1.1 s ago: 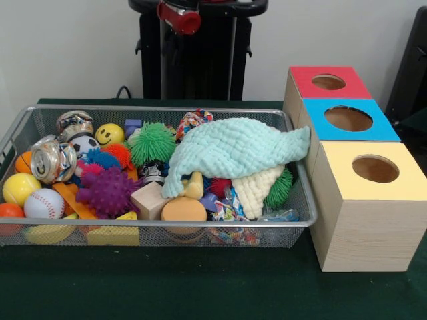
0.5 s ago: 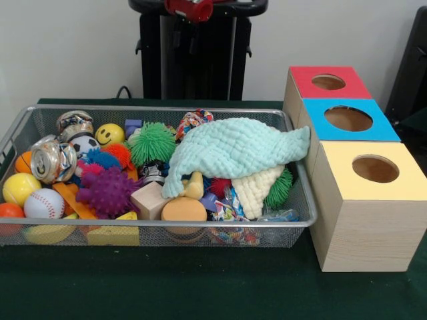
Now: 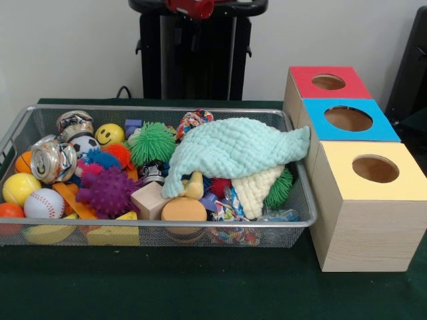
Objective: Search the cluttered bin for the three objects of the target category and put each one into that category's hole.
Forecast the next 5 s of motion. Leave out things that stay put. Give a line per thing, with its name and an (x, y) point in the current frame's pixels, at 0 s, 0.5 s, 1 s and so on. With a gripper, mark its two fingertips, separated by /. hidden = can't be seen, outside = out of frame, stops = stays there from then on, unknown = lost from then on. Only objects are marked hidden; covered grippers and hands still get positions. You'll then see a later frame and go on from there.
gripper: (189, 48)/(175, 43) (191, 50)/(178, 44) (199, 60)/(186, 54) (207, 68)/(195, 62) (211, 73)/(199, 67) (215, 79)/(205, 72) (217, 83)/(207, 76) (215, 80)/(207, 72) (215, 75)/(207, 67) (215, 57)/(206, 50) (217, 51)/(207, 46)

